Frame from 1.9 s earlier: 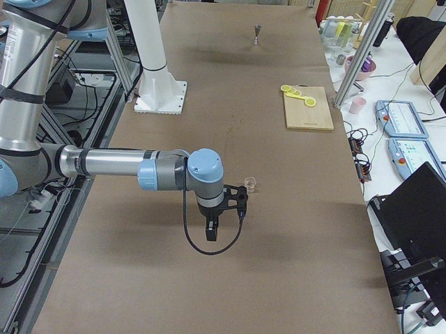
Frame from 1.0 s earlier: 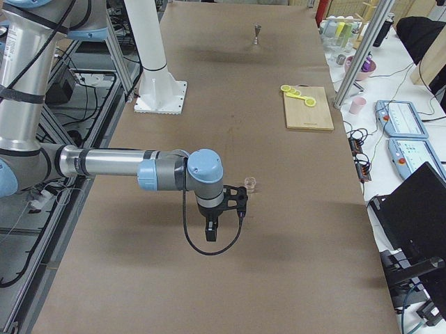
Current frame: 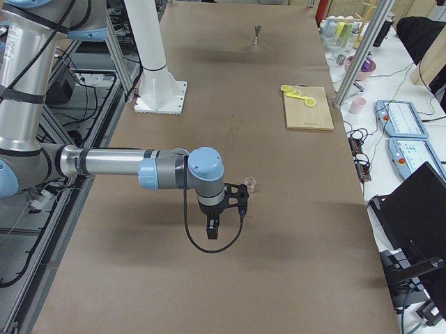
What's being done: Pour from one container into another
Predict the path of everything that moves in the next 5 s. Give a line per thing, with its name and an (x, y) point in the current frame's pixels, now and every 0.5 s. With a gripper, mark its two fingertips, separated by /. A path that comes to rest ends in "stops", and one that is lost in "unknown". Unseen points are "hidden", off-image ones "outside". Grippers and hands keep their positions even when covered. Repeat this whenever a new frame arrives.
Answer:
robot's left gripper: outside outside outside outside outside outside outside outside/(264, 5) (261, 7)/(263, 15) (255, 11)/(257, 18) (253, 15)/(256, 22)
robot's right gripper: (217, 211)/(215, 235) (217, 211)/(215, 235) (217, 211)/(215, 236) (217, 212)/(215, 237) (217, 213)/(215, 237) (217, 215)/(216, 239) (218, 215)/(217, 240) (218, 216)/(217, 241) (218, 220)/(222, 245) (217, 218)/(223, 242) (220, 209)/(231, 230)

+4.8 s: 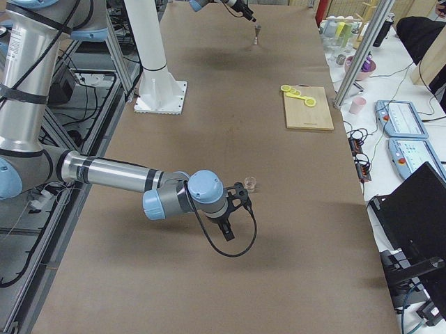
robot's left gripper: (253, 13)/(256, 21) (254, 16)/(257, 23) (255, 21)/(259, 28) (255, 26)/(259, 32) (254, 28)/(258, 34) (253, 29)/(257, 35) (253, 30)/(257, 36) (253, 31)/(257, 37) (255, 30)/(259, 37) (256, 31)/(260, 37) (259, 33)/(261, 36)
robot's right gripper: (219, 212)/(229, 235) (222, 202)/(235, 221) (226, 192)/(240, 208) (241, 190)/(255, 205) (244, 180)/(257, 194) (243, 176)/(257, 190) (243, 181)/(257, 195) (244, 179)/(259, 191) stops

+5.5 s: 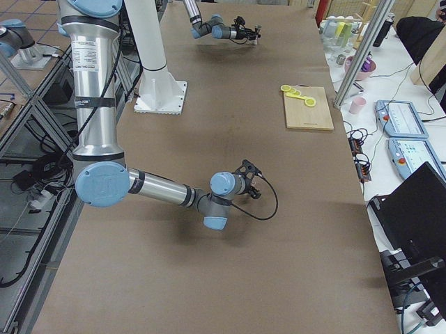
small clear glass cup: (250, 184) (250, 184) (251, 184) (252, 181) (256, 166) (260, 151) (260, 136) (259, 121) (257, 108) (253, 100) (249, 96)
metal jigger: (257, 35) (257, 34) (257, 33) (257, 33) (254, 33) (252, 33) (251, 39) (250, 45) (249, 50) hidden hidden
robot's left gripper: (259, 33)/(261, 36) (259, 34)/(261, 36) (260, 34)/(261, 36) (260, 32)/(261, 33) (260, 28)/(261, 30) (256, 32)/(257, 34) (253, 40)/(252, 42) (251, 49)/(250, 51) (253, 58)/(251, 60) (255, 69)/(251, 70) (257, 76)/(253, 77)
robot's right gripper: (245, 181)/(258, 192) (246, 181)/(257, 191) (247, 182)/(257, 190) (248, 183)/(255, 189) (248, 180)/(257, 185) (254, 160)/(263, 165) (259, 133)/(267, 137) (257, 114)/(266, 118) (253, 108)/(262, 111) (249, 100)/(257, 103) (246, 94)/(255, 98)

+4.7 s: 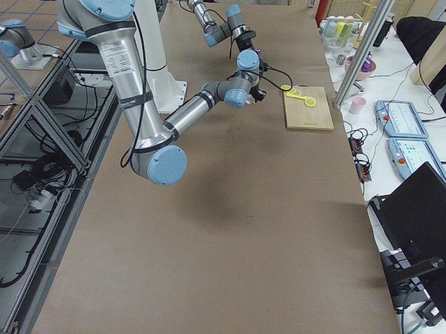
small clear glass cup: (251, 97) (248, 95) (246, 93) (243, 91) (243, 91) (242, 91) (240, 91) (237, 91) (234, 92) stops
robot's left gripper: (256, 71)/(253, 73) (258, 80)/(254, 80) (259, 86)/(256, 87) (258, 89)/(255, 90) (251, 95)/(247, 96) (244, 99)/(241, 99) (242, 100)/(238, 100) (241, 100)/(238, 101) stops
robot's right gripper: (247, 98)/(256, 102) (245, 92)/(253, 95) (239, 91)/(248, 94) (240, 92)/(248, 96) (241, 92)/(250, 95) (240, 92)/(248, 95) (236, 92)/(244, 96) (233, 94)/(241, 97) (231, 95)/(239, 98) (228, 95)/(236, 98) (226, 95)/(234, 99)

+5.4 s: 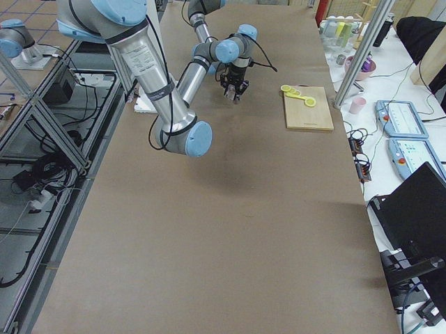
small clear glass cup: (231, 92) (231, 92) (231, 91) (232, 91) (232, 90) (232, 89) (233, 90) (234, 90) (235, 100) (236, 116) (237, 133)
metal jigger: (236, 94) (236, 94) (236, 94) (236, 94) (236, 94) (236, 94) (236, 94) (236, 94) (237, 90) (240, 84) (242, 77)
robot's left gripper: (238, 101)/(234, 101) (238, 101)/(234, 101) (238, 101)/(234, 101) (238, 101)/(234, 101) (237, 101)/(234, 101) (237, 101)/(234, 101) (237, 101)/(234, 101) (238, 101)/(234, 101) (237, 99)/(234, 99) (239, 94)/(235, 94) (244, 85)/(240, 85)
robot's right gripper: (226, 96)/(234, 100) (227, 96)/(235, 100) (227, 95)/(235, 99) (226, 95)/(235, 99) (227, 94)/(235, 99) (227, 93)/(235, 97) (227, 92)/(235, 96) (229, 94)/(238, 97) (231, 98)/(240, 101) (233, 115)/(243, 118) (233, 132)/(243, 135)

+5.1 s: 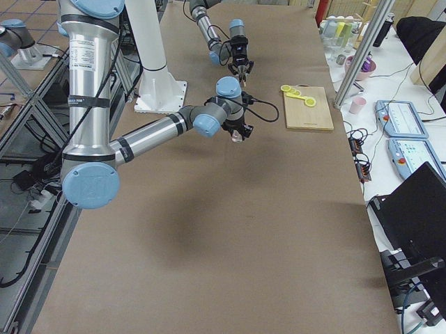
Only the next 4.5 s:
small clear glass cup: (237, 136) (241, 153) (244, 168) (245, 181) (249, 184) stops
metal jigger: (242, 76) (245, 68) (247, 59) (247, 48) (248, 41) (248, 34) (251, 35) (254, 36) (257, 40) (259, 42)
robot's left gripper: (244, 83)/(240, 84) (249, 73)/(245, 74) (250, 63)/(247, 65) (251, 52)/(249, 54) (252, 42)/(250, 44) (252, 36)/(251, 38) (253, 36)/(253, 39) (257, 37)/(257, 39) (260, 40)/(260, 42) (263, 43)/(264, 44)
robot's right gripper: (234, 134)/(243, 137) (239, 151)/(249, 155) (241, 168)/(249, 174) (242, 179)/(250, 186) (246, 185)/(254, 192) (250, 187)/(258, 193) (250, 184)/(259, 190) stops

